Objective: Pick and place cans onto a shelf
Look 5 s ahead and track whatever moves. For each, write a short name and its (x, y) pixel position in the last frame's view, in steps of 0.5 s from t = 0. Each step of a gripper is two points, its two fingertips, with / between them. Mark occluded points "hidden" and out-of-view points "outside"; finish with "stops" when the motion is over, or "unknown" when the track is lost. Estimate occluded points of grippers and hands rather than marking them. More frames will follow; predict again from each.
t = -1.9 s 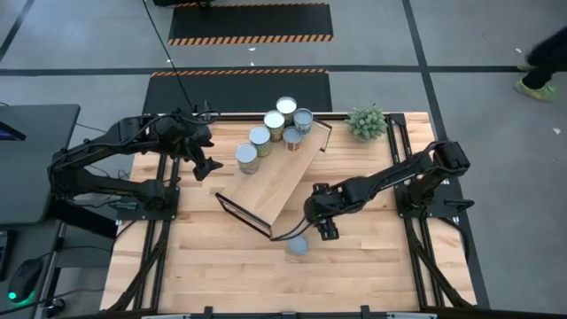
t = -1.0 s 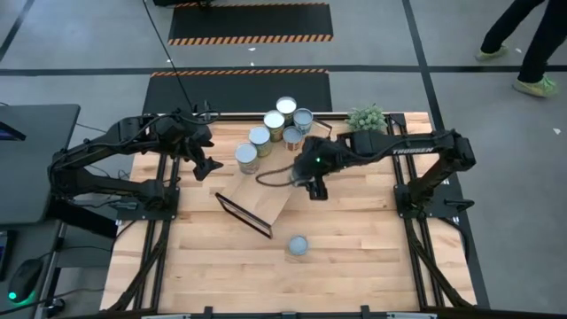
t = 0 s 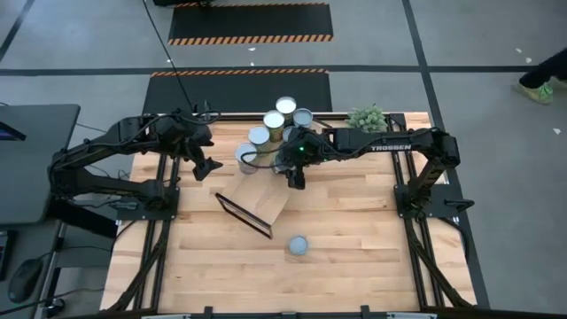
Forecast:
robot's left gripper: (214, 145)/(223, 164) (214, 145)/(223, 164) (214, 145)/(223, 164) (214, 145)/(223, 164) (214, 145)/(223, 165) (214, 146)/(223, 165) (213, 149)/(222, 168) (209, 134)/(218, 153) (193, 136)/(198, 157) (201, 143)/(205, 164) (208, 153)/(212, 172)
robot's right gripper: (279, 173)/(281, 156) (284, 174)/(286, 157) (285, 173)/(287, 153) (291, 171)/(292, 150) (299, 170)/(306, 151) (294, 160)/(304, 142) (299, 194)/(302, 172) (297, 226)/(298, 204) (290, 234)/(294, 214) (294, 252)/(295, 231) (296, 257)/(294, 234)

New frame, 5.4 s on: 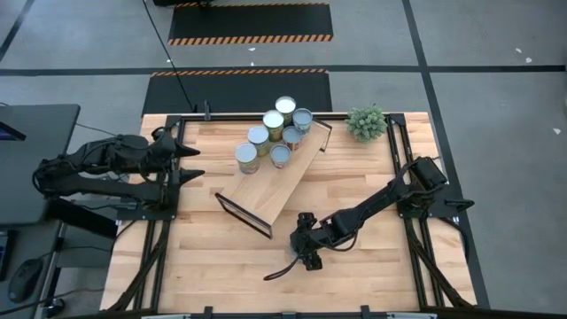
short blue-grey can: (298, 245) (300, 235) (295, 221) (288, 205) (280, 189) (277, 185) (274, 184) (274, 184) (272, 182) (268, 179) (268, 179)
robot's left gripper: (202, 153)/(207, 171) (201, 153)/(205, 171) (201, 153)/(205, 171) (201, 152)/(205, 171) (201, 152)/(206, 170) (201, 152)/(205, 171) (201, 154)/(205, 172) (199, 160)/(203, 177) (195, 159)/(201, 177) (198, 156)/(203, 174) (194, 161)/(200, 178)
robot's right gripper: (298, 257)/(296, 235) (300, 250)/(298, 234) (300, 226)/(299, 208) (286, 194)/(286, 175) (279, 196)/(279, 178) (277, 196)/(276, 173) (278, 194)/(279, 169) (277, 195)/(279, 172) (283, 190)/(287, 168) (279, 183)/(286, 162) (274, 182)/(280, 162)

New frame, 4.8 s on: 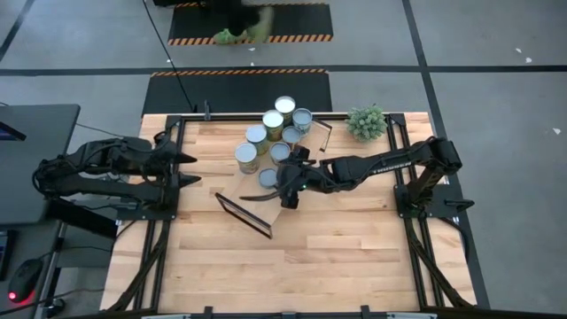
robot's left gripper: (199, 161)/(203, 178) (192, 158)/(199, 175) (194, 158)/(200, 175) (197, 155)/(203, 173) (205, 161)/(212, 178) (216, 139)/(228, 153) (230, 125)/(238, 136) (243, 128)/(249, 139) (236, 123)/(244, 134) (225, 126)/(230, 137) (213, 135)/(216, 143)
robot's right gripper: (274, 184)/(280, 163) (276, 188)/(282, 167) (279, 186)/(285, 166) (278, 171)/(285, 151) (283, 170)/(292, 148) (282, 175)/(291, 154) (281, 178)/(291, 156) (282, 178)/(292, 157) (288, 173)/(301, 154) (303, 171)/(314, 156) (324, 166)/(333, 157)

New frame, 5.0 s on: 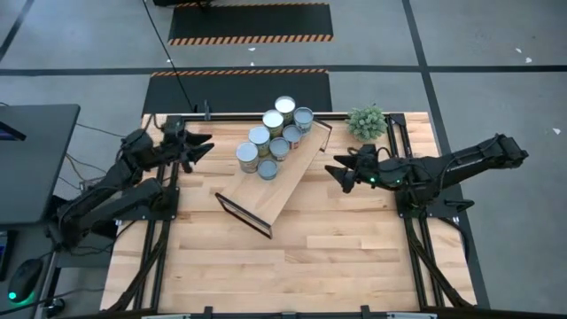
robot's left gripper: (213, 135)/(216, 143) (205, 140)/(205, 144) (209, 145)/(209, 146) (212, 147)/(212, 157) (213, 153)/(213, 157) (212, 150)/(214, 153) stops
robot's right gripper: (324, 166)/(333, 157) (336, 164)/(342, 159) (343, 167)/(346, 165) (347, 166)/(349, 165) (350, 166)/(352, 165) (353, 166)/(355, 164) (352, 168)/(353, 167) stops

